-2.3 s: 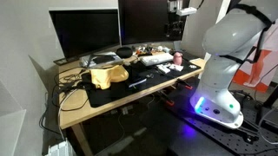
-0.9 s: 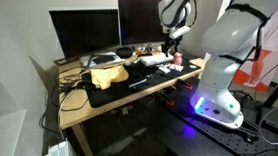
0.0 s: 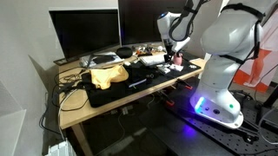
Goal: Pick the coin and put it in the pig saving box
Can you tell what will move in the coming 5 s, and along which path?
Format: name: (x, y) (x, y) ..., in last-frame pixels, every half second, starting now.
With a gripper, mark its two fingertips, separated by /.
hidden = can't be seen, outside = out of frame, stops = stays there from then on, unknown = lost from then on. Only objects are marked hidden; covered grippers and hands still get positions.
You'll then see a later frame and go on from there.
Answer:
gripper: (177, 57)/(170, 64) (178, 58)/(171, 65) (179, 58)/(172, 65) (180, 58)/(173, 66) (179, 61)/(173, 69) (179, 64)/(174, 71) (179, 64)/(174, 71) (179, 65)/(174, 71) stops

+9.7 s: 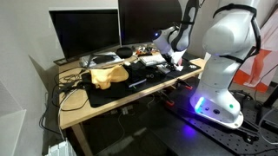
small coin: (175, 68) (176, 68) (176, 68) (177, 67) (178, 65) (180, 61) (183, 60) (187, 60) (190, 59) stops
gripper: (177, 66)/(174, 70) (176, 68)/(176, 69) (176, 67)/(176, 68) (177, 67)/(177, 67) (178, 64)/(178, 64) (179, 59)/(179, 60) (182, 57)/(182, 57) (186, 57)/(186, 57) (190, 57)/(190, 57) stops

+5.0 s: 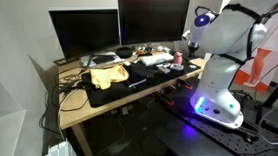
small coin: (190, 58) (188, 57) (186, 56) (181, 55) (183, 55) (184, 55) (184, 56) (184, 57) stops
gripper: (189, 56)/(189, 57) (186, 55)/(186, 55) (184, 54)/(184, 54) (180, 53)/(180, 53) (181, 53)/(181, 53) (182, 52)/(183, 52) (183, 54)/(183, 54) stops

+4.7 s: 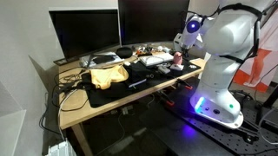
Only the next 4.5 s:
gripper: (182, 55)/(182, 55) (182, 56)/(182, 56) (181, 56)/(181, 56) (181, 56)/(181, 56) (180, 56)/(180, 57) (180, 56)/(180, 56) (179, 55)/(181, 58) (178, 51)/(182, 60) (177, 48)/(180, 57) (179, 46)/(181, 56)

